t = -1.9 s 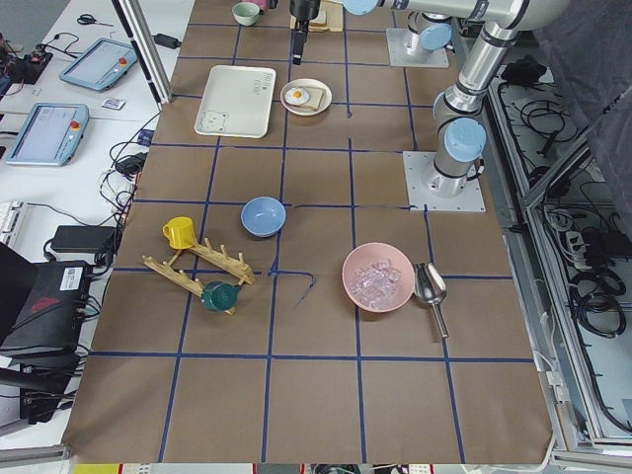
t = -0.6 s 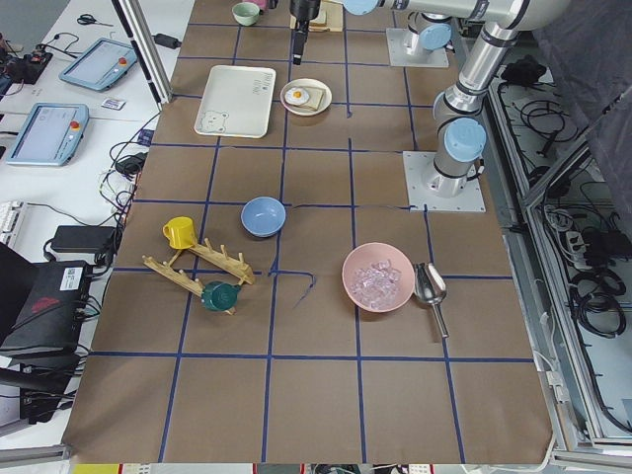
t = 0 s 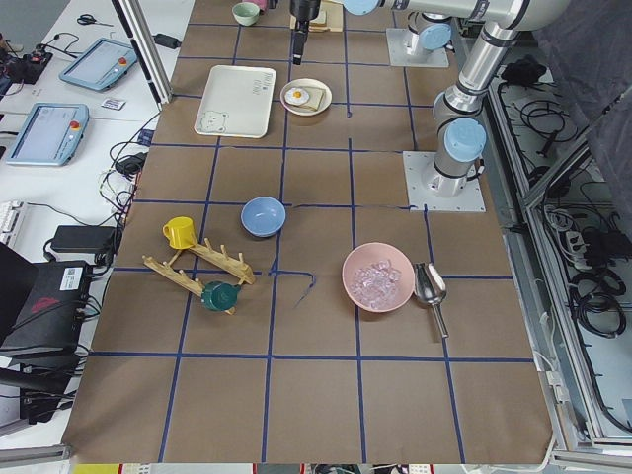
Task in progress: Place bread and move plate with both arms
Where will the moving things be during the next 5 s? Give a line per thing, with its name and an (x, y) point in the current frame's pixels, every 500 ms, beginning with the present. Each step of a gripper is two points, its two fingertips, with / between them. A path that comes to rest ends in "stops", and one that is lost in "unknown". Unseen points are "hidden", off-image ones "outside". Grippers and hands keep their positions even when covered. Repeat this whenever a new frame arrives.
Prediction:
robot's right gripper: outside outside outside outside outside (309, 14)/outside (310, 24)/(312, 9) (309, 27)/(310, 12) (310, 26)/(311, 15) stops

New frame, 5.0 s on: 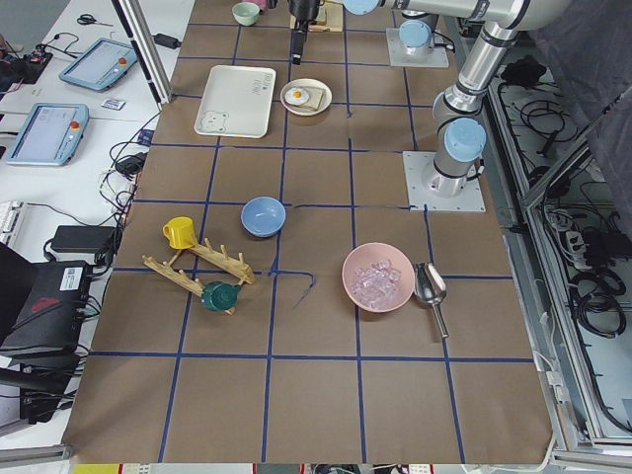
brown-crusted bread slice: (316, 17) hidden hidden hidden (292, 33) (296, 48) (302, 73) (305, 84) (306, 88) (307, 90) (309, 92)
robot's right gripper: (311, 24)/(312, 19) (311, 21)/(311, 20) (309, 16)/(309, 15) (302, 13)/(302, 12) (295, 27)/(295, 26) (297, 64)/(297, 63) (302, 82)/(303, 80) (302, 88)/(302, 87) (303, 89)/(303, 88) (306, 93)/(306, 91) (307, 95)/(308, 92)

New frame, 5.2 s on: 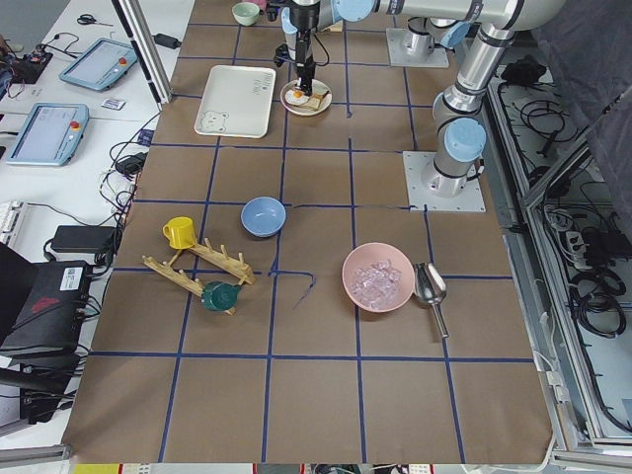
round cream plate: (306, 97) (306, 97) (306, 97) (306, 97) (306, 97) (306, 97) (306, 97) (286, 95) (265, 94) (247, 97) (238, 102)
robot's left gripper: (301, 75)/(303, 56) (296, 85)/(298, 66) (299, 96)/(299, 73) (302, 117)/(301, 95) (307, 124)/(304, 104) (310, 125)/(309, 111) (310, 117)/(310, 116) (305, 115)/(305, 114) (278, 107)/(278, 106) (250, 113)/(249, 112) (245, 122)/(245, 121)
robot's right gripper: (307, 95)/(309, 92) (300, 96)/(305, 89) (280, 75)/(290, 61) (275, 19)/(277, 7) outside outside outside outside stops

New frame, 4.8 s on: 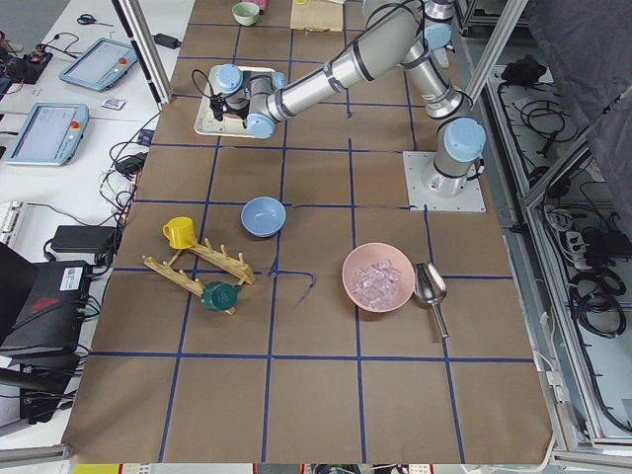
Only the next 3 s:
robot's left gripper: (247, 121)/(246, 120) (245, 119)/(243, 112) (267, 100)/(260, 78) (304, 79)/(298, 58) (311, 71)/(310, 51) (300, 74)/(299, 55) (296, 76)/(295, 57)

